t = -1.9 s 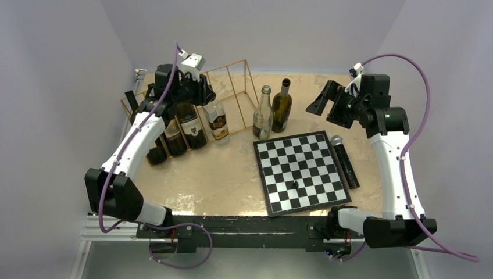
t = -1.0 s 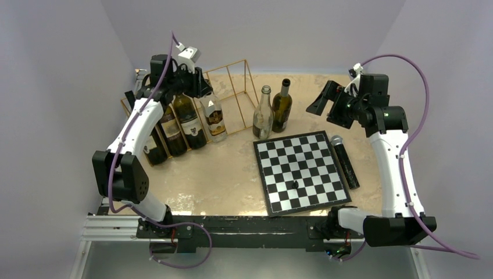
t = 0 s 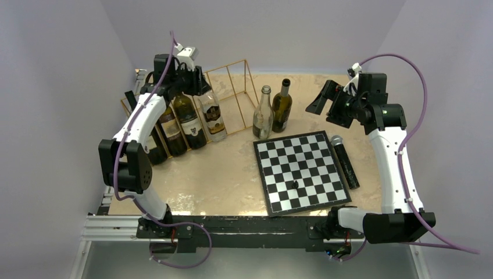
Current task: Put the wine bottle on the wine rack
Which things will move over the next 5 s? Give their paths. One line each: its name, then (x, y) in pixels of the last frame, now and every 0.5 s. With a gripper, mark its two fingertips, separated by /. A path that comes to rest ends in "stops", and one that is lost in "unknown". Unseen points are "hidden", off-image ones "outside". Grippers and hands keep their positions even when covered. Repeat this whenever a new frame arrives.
clear wine bottle with dark label: (263, 116) (263, 116) (263, 116) (263, 116) (263, 116) (263, 116) (263, 116) (263, 116) (263, 116) (261, 116) (245, 116)
robot's left gripper: (204, 86)/(211, 88) (204, 88)/(210, 88) (197, 90)/(206, 89) (195, 90)/(211, 89) (196, 78)/(214, 80) (242, 76)/(253, 91) (265, 80)/(275, 93) (263, 82)/(276, 92) (267, 93)/(273, 98) (264, 90)/(270, 94) (244, 90)/(251, 92)

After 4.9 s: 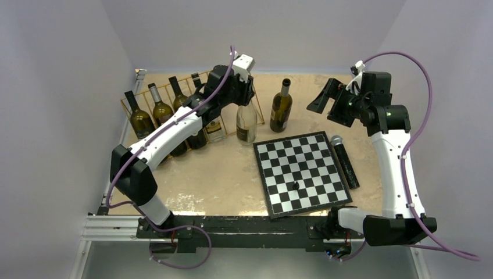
clear wine bottle with dark label: (246, 116) (234, 110) (232, 108) (231, 106) stops
robot's left gripper: (247, 90)/(254, 93) (229, 81)/(237, 83) (223, 79)/(230, 79) (221, 76)/(229, 76) (222, 72)/(229, 72) (217, 72)/(225, 71) (214, 76)/(224, 74) (214, 74)/(232, 71) (260, 73)/(272, 81) (279, 81)/(291, 95) (279, 84)/(289, 94)

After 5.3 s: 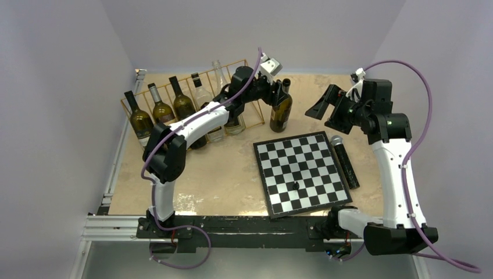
dark green wine bottle: (281, 109) (281, 108) (277, 105) (266, 100) (254, 95) (249, 96) stops
robot's left gripper: (281, 88)/(289, 96) (283, 88)/(288, 92) (277, 85)/(282, 88) (267, 78)/(273, 81) (250, 72)/(257, 74) (239, 73)/(246, 74) (245, 78)/(251, 79) (245, 77)/(251, 78) (245, 74)/(251, 74) (239, 72)/(245, 72) (234, 76)/(244, 75)

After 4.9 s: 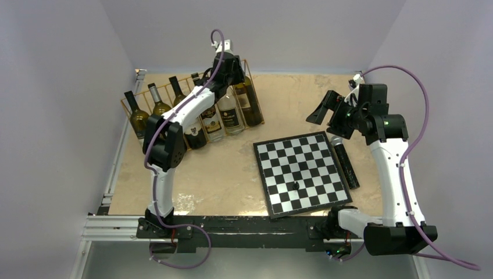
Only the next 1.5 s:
robot's left gripper: (234, 76)/(243, 74) (233, 76)/(253, 74) (224, 72)/(245, 75) (180, 88)/(206, 95)
robot's right gripper: (308, 119)/(327, 129) (308, 119)/(327, 129) (317, 114)/(338, 125) (341, 111)/(364, 124)

